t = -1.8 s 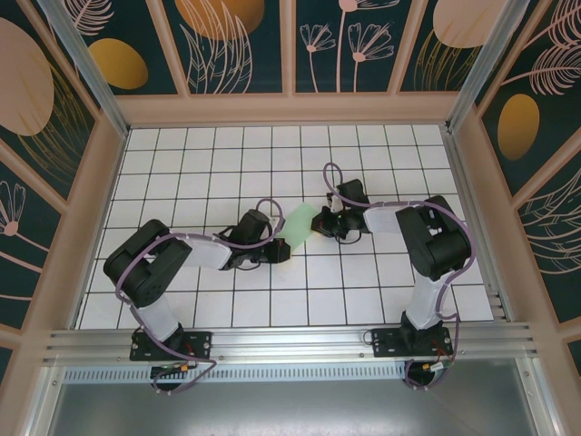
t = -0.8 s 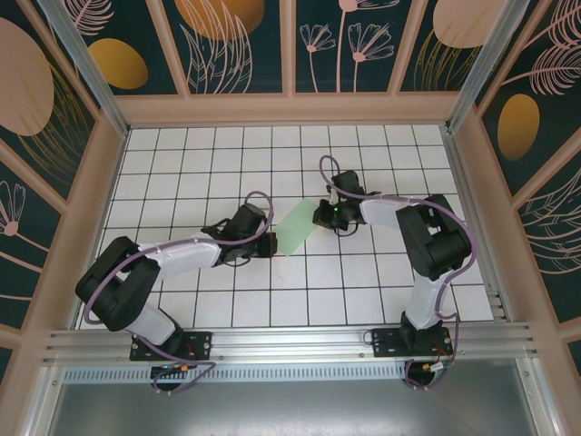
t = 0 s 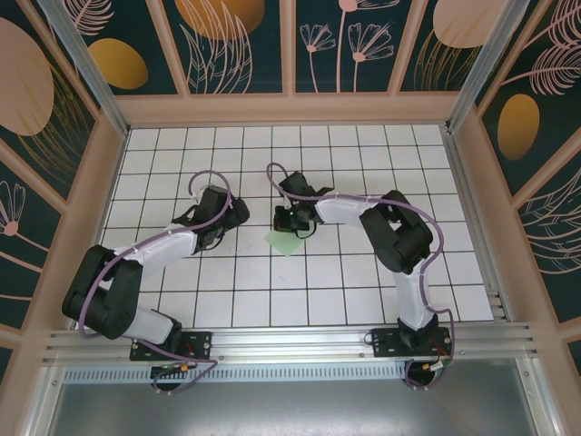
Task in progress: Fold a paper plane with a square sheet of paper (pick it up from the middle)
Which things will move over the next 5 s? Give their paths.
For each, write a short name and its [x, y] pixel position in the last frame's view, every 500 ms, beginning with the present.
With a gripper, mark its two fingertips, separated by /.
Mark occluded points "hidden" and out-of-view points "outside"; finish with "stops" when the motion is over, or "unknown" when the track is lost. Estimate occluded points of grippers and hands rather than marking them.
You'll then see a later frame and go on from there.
robot's left gripper: [215, 222]/[240, 210] [223, 222]/[249, 209] [251, 233]/[268, 223] [266, 250]/[284, 240] [271, 256]/[288, 246] [275, 255]/[290, 245] [284, 247]/[295, 240] [292, 241]/[303, 233] [293, 238]/[299, 233] stops
robot's right gripper: [278, 228]/[278, 228] [285, 240]/[290, 239] [301, 219]/[311, 221] [302, 217]/[312, 220] [303, 216]/[312, 220] [304, 216]/[312, 220] [304, 216]/[312, 220] [304, 216]/[312, 220] [312, 220]/[318, 223] [305, 233]/[311, 236] [304, 236]/[306, 237]

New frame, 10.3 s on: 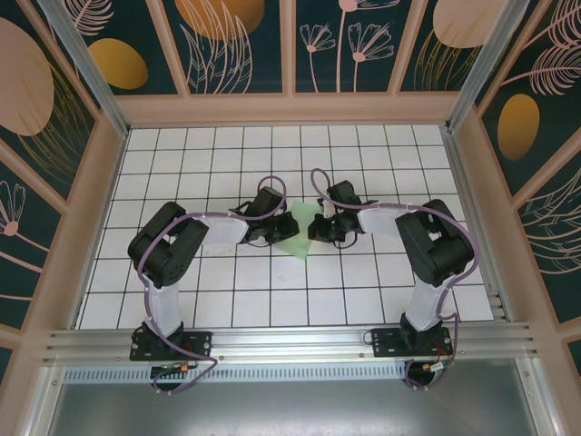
robot's left gripper: [294, 231]/[296, 230] [280, 221]/[283, 220] [295, 218]/[296, 218] [293, 230]/[294, 229] [279, 222]/[281, 221] [291, 219]/[292, 218] [291, 228]/[292, 228] stops
robot's right gripper: [310, 237]/[311, 237] [310, 236]/[311, 237] [310, 236]/[310, 236] [310, 237]/[311, 237] [310, 237]/[311, 237] [310, 237]/[311, 237] [309, 235]/[309, 235] [303, 236]/[304, 236] [297, 247]/[298, 247] [300, 252]/[301, 252] [301, 253]/[302, 253]

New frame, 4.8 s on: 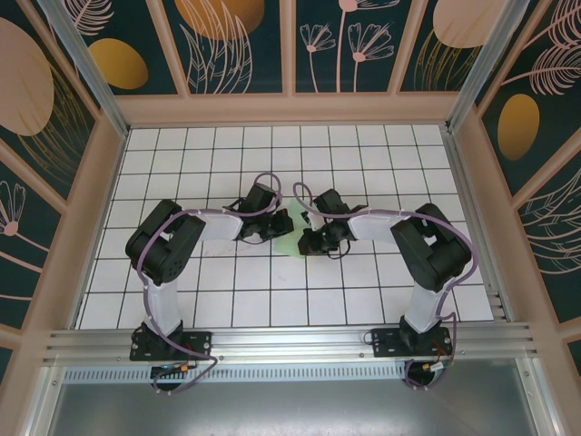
robot's left gripper: [291, 229]/[292, 229] [291, 229]/[292, 229] [291, 229]/[292, 229] [291, 229]/[292, 229] [291, 229]/[292, 228] [292, 229]/[292, 229] [292, 233]/[294, 233] [299, 240]/[300, 240] [297, 241]/[298, 240] [291, 233]/[292, 232] [288, 225]/[289, 225]

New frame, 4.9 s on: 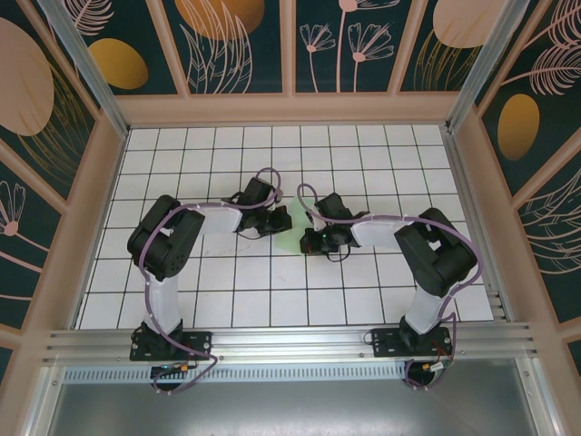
light green folded paper: [298, 225] [298, 225] [299, 224] [299, 224] [299, 224] [299, 224] [300, 223] [302, 223] [305, 223] [307, 223] [310, 223]
robot's left gripper: [289, 225]/[289, 225] [273, 203]/[274, 203] [264, 204]/[273, 200] [281, 223]/[289, 217] [286, 232]/[295, 227] [287, 232]/[295, 226] [289, 230]/[297, 225] [295, 223]/[302, 218] stops
robot's right gripper: [304, 251]/[305, 251] [304, 250]/[304, 250] [307, 223]/[316, 225] [312, 223]/[320, 226] [308, 228]/[313, 229] [309, 228]/[310, 228] [313, 229]/[314, 229] [313, 228]/[314, 229] [316, 230]/[316, 230] [318, 230]/[319, 230] [321, 229]/[321, 229]

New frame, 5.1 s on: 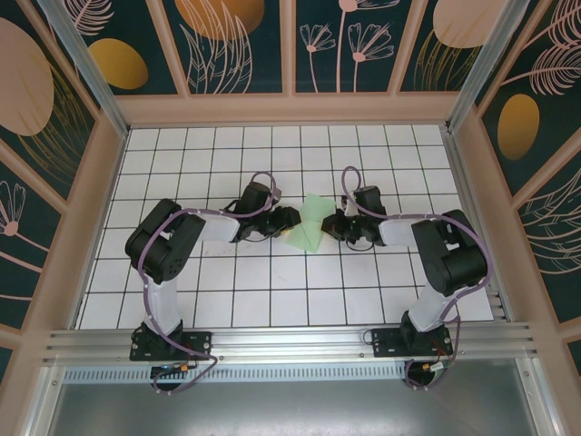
light green folded paper: [310, 223] [312, 223] [313, 221] [313, 219] [313, 216] [262, 176] [223, 203] [240, 204] [262, 210] stops
robot's left gripper: [293, 226]/[301, 221] [297, 227]/[305, 221] [303, 221]/[312, 215] [308, 217]/[311, 215] [305, 213]/[305, 213] [263, 175]/[264, 175] [241, 195]/[241, 195] [262, 207]/[263, 207] [273, 212]/[288, 213] [245, 200]/[268, 192] [202, 223]/[228, 208]
robot's right gripper: [321, 228]/[321, 228] [323, 228]/[324, 229] [324, 227]/[325, 228] [325, 226]/[328, 228] [335, 211]/[350, 222] [343, 209]/[362, 221] [350, 208]/[370, 221] [361, 210]/[380, 224] [361, 210]/[381, 225] [317, 196]/[332, 203] [259, 202]/[266, 204]

